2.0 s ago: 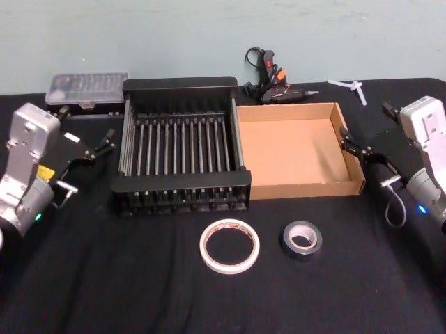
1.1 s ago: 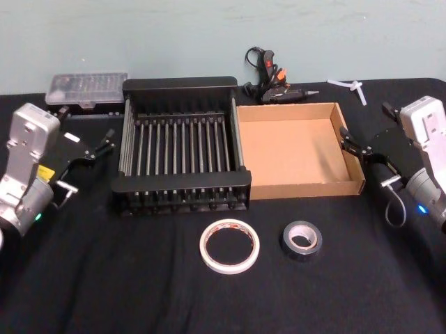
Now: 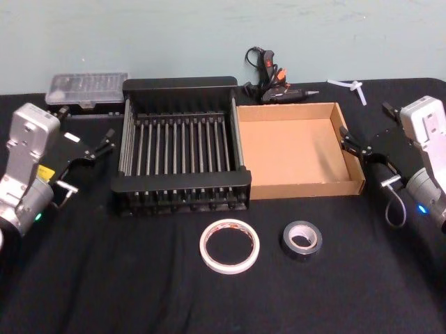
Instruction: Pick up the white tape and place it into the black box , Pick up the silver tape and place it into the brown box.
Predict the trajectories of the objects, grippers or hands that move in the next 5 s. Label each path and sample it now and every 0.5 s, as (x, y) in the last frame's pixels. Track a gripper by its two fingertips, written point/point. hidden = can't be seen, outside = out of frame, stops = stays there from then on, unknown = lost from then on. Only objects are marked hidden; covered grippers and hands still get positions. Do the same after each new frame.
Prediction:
robot's right gripper: (346, 126)/(386, 105) (346, 126)/(387, 106) (339, 131)/(378, 113) (319, 153)/(356, 132) (303, 178)/(339, 155) (301, 211)/(335, 186) (307, 227)/(341, 204) (305, 233)/(338, 210) (303, 232)/(336, 209) (305, 231)/(333, 211) (313, 226)/(326, 217)

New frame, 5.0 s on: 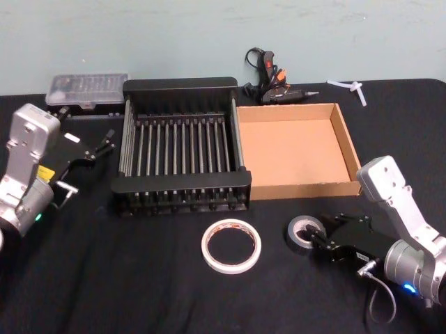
silver tape roll: (306, 235) (310, 239) (308, 232) (307, 198) (299, 173) (292, 148) (292, 142) (295, 142) (296, 144) (297, 149) (297, 154)
robot's right gripper: (313, 226)/(326, 217) (318, 224)/(324, 220) (317, 217)/(323, 213) (316, 186)/(322, 182) (316, 154)/(322, 150) (302, 133)/(308, 129) (303, 126)/(309, 123) (305, 129)/(311, 126) (305, 132)/(311, 129) (304, 134)/(312, 129) (295, 137)/(318, 125)

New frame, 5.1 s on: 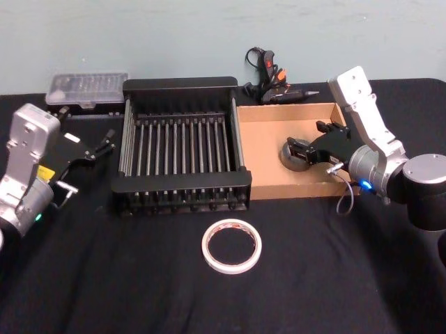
robot's right gripper: (294, 138)/(320, 124) (291, 136)/(324, 119) (293, 141)/(327, 122) (294, 175)/(327, 153) (269, 205)/(298, 179) (249, 222)/(276, 193) (236, 228)/(262, 199) (230, 236)/(255, 206) (230, 239)/(255, 209) (231, 239)/(256, 209) (234, 235)/(252, 213)

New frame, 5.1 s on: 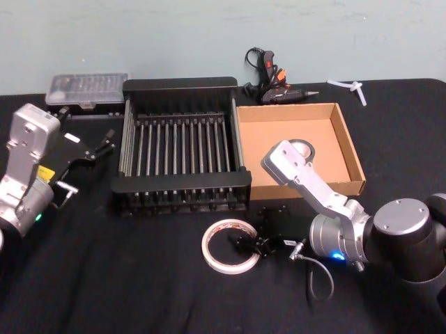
white tape roll: (231, 246) (230, 250) (232, 251) (231, 242) (230, 213) (229, 185) (228, 156) (211, 135) (198, 133) (197, 144) (198, 156)
robot's right gripper: (235, 233)/(251, 214) (242, 227)/(246, 221) (243, 226)/(246, 222) (242, 218)/(245, 215) (248, 203)/(251, 200) (253, 168)/(256, 165) (245, 134)/(249, 131) (228, 113)/(231, 110) (213, 113)/(217, 110) (211, 119)/(215, 116) (211, 119)/(215, 115)

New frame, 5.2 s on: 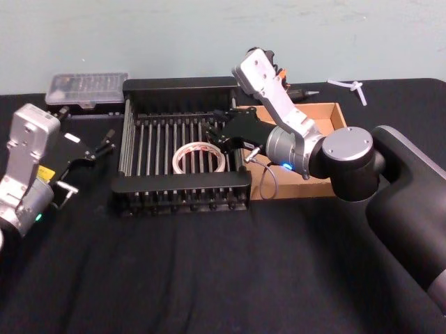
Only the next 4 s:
robot's right gripper: (207, 121)/(217, 113) (200, 127)/(222, 107) (198, 123)/(228, 98) (227, 113)/(260, 88) (271, 134)/(306, 109) (285, 152)/(320, 127) stops

